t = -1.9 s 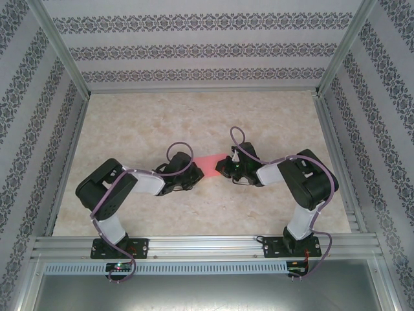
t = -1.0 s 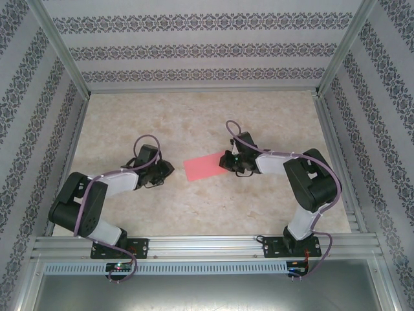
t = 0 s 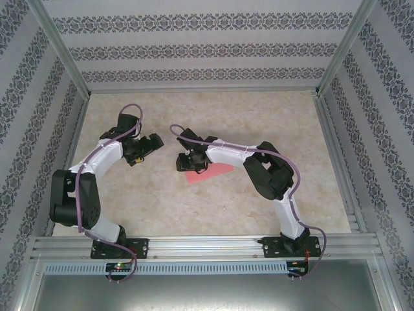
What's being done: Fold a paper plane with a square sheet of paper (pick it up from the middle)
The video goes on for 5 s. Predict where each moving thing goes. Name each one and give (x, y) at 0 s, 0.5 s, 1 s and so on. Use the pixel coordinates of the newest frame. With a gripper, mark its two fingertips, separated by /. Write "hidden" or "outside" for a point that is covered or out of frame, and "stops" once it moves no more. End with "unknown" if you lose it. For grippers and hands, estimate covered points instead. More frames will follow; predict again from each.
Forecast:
robot's left gripper: (142, 158)/(160, 146) (152, 165)/(168, 152) (166, 168)/(183, 158) (174, 172)/(191, 164) (183, 183)/(193, 177) (185, 182)/(193, 178) (187, 176)/(195, 171) stops
robot's right gripper: (181, 169)/(188, 168) (194, 180)/(205, 179) (210, 164)/(220, 167) (207, 154)/(216, 157) (205, 151)/(214, 154) stops

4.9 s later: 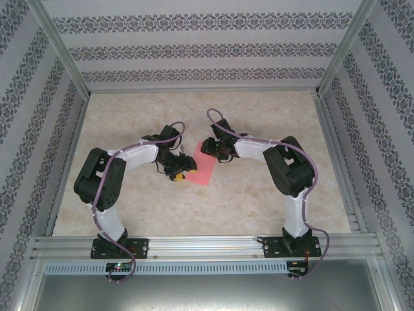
robot's left gripper: (185, 178)/(195, 172) (183, 179)/(195, 173) (185, 179)/(195, 174) (190, 174)/(199, 170) (193, 171)/(200, 167) (193, 168)/(201, 164) (194, 168)/(199, 165) (193, 168)/(196, 167) (192, 175)/(195, 173) (198, 171)/(202, 168) (200, 169)/(207, 164)
robot's right gripper: (204, 151)/(212, 154) (204, 151)/(212, 154) (205, 151)/(212, 154) (205, 151)/(212, 154) (205, 151)/(212, 154) (202, 149)/(209, 151) (202, 149)/(208, 152) (204, 162)/(206, 163) (205, 171)/(206, 171) (205, 172)/(206, 173) (208, 169)/(211, 171)

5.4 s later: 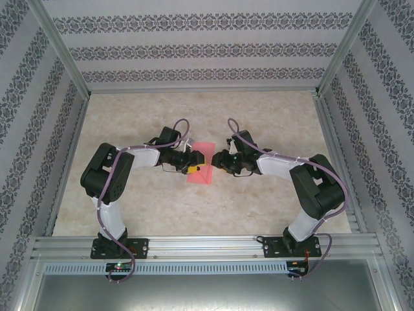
robot's right gripper: (212, 164)/(218, 167) (207, 163)/(211, 166) stops

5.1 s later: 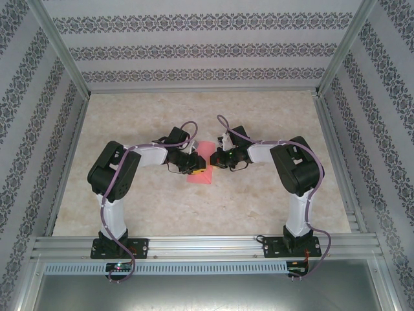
robot's left gripper: (203, 171)/(206, 169) (202, 172)/(205, 170) (202, 172)/(205, 170) (202, 172)/(204, 171) (202, 172)/(204, 171) (202, 172)/(204, 171) (202, 165)/(205, 163) (200, 165)/(203, 165) (194, 163)/(196, 162) (191, 157)/(192, 156) (200, 165)/(201, 165)

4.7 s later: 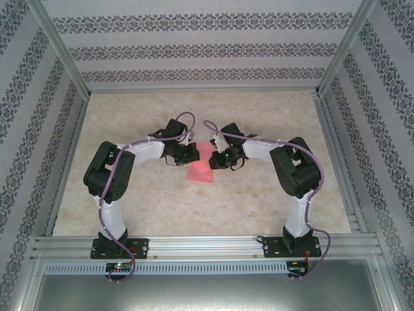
robot's left gripper: (198, 160)/(199, 159) (200, 165)/(201, 165) (200, 166)/(201, 166) (200, 166)/(201, 165) (200, 166)/(201, 165) (200, 166)/(200, 166) (200, 166)/(200, 165) (200, 166)/(200, 165) (200, 167)/(200, 167) (204, 172)/(205, 172) (194, 166)/(195, 166)
robot's right gripper: (211, 167)/(211, 167) (210, 166)/(211, 165) (204, 176)/(204, 176) (203, 175)/(204, 175) (204, 175)/(205, 175) (209, 179)/(209, 179) (217, 186)/(218, 186) (207, 177)/(207, 177) stops

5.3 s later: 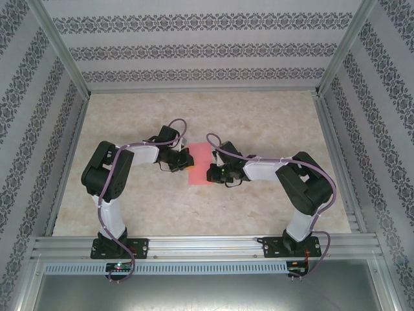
pink sheet of paper: (200, 163) (197, 163) (197, 162) (197, 162) (197, 161) (197, 161) (197, 160) (178, 151) (163, 144) (170, 148) (179, 152)
robot's left gripper: (193, 165)/(193, 165) (190, 164)/(193, 163) (173, 156)/(187, 149) (177, 164)/(192, 154) (189, 168)/(199, 160) (198, 163)/(202, 160) (199, 161)/(201, 160) (181, 146)/(183, 146) (171, 139)/(173, 140) (178, 149)/(179, 150) (193, 160)/(201, 165)
robot's right gripper: (209, 179)/(209, 179) (217, 184)/(217, 184) (209, 161)/(216, 162) (202, 161)/(206, 162) (208, 160)/(209, 161) (209, 158)/(211, 160) (227, 137)/(237, 141) (237, 141)/(255, 145) (247, 139)/(265, 145) (256, 140)/(274, 148) (255, 142)/(274, 150)

